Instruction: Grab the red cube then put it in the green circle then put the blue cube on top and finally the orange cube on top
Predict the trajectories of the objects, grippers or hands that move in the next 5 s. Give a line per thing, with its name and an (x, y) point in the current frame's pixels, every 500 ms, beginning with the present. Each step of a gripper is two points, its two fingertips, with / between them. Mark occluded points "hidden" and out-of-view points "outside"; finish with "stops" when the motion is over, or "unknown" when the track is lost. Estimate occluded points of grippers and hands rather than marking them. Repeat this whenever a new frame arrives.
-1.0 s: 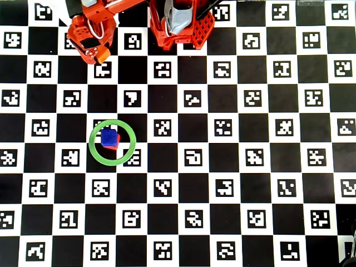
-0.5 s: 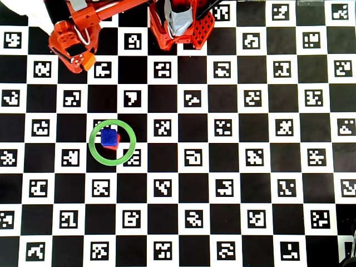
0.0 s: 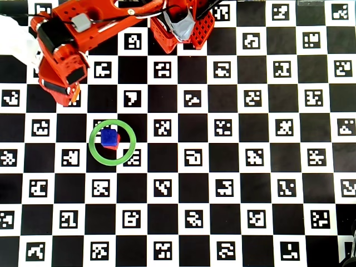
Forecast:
orange cube: (73, 93) hidden hidden hidden hidden hidden hidden hidden hidden hidden (109, 132)
red robot gripper: (69, 102)/(77, 87) (88, 131)/(94, 116) (111, 143)/(113, 128) (120, 141)/(120, 126) (114, 144)/(115, 129) (111, 146)/(113, 130) (111, 147)/(112, 130) (109, 148)/(112, 129) (107, 149)/(111, 128) (104, 158)/(110, 127) (105, 155)/(110, 121)

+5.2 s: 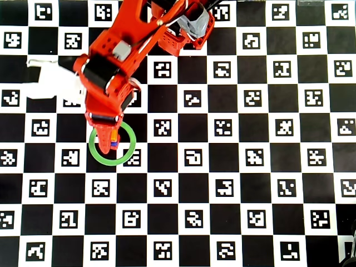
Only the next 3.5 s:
red robot gripper: (105, 154)/(110, 118) (145, 141)/(140, 103) (176, 125)/(162, 101) (170, 103)/(165, 100) (169, 106)/(164, 104) (171, 104)/(166, 102) (172, 102)/(167, 100) (174, 100)/(169, 99)

